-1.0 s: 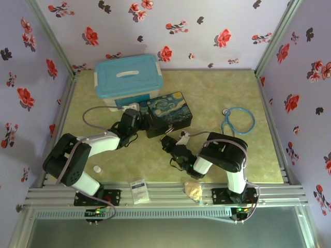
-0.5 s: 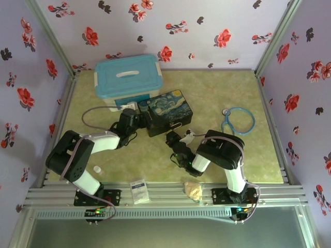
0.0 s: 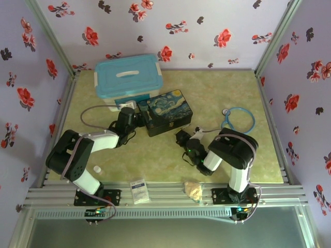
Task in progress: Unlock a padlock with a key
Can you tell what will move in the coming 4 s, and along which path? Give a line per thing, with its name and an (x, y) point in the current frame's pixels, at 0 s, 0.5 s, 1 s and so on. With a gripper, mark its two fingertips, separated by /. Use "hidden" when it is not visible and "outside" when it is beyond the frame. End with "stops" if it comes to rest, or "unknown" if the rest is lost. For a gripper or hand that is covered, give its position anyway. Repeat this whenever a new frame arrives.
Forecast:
brass padlock with key: (181, 131) (181, 137) (184, 144) (188, 149) (191, 149) stops
robot's left gripper: (138, 115)/(144, 113) (135, 113)/(142, 111) (132, 112)/(139, 109) (132, 111)/(139, 109) (131, 110)/(139, 108) (128, 114)/(137, 112) (102, 109)/(121, 106) (83, 126)/(102, 122) (86, 120)/(104, 116)
robot's right gripper: (179, 129)/(180, 130) (177, 138)/(178, 139) (181, 144)/(182, 144) (185, 150)/(188, 151) (190, 149)/(196, 150) (196, 143)/(202, 144) (217, 114)/(236, 118) (227, 118)/(245, 123) (227, 111)/(245, 116)

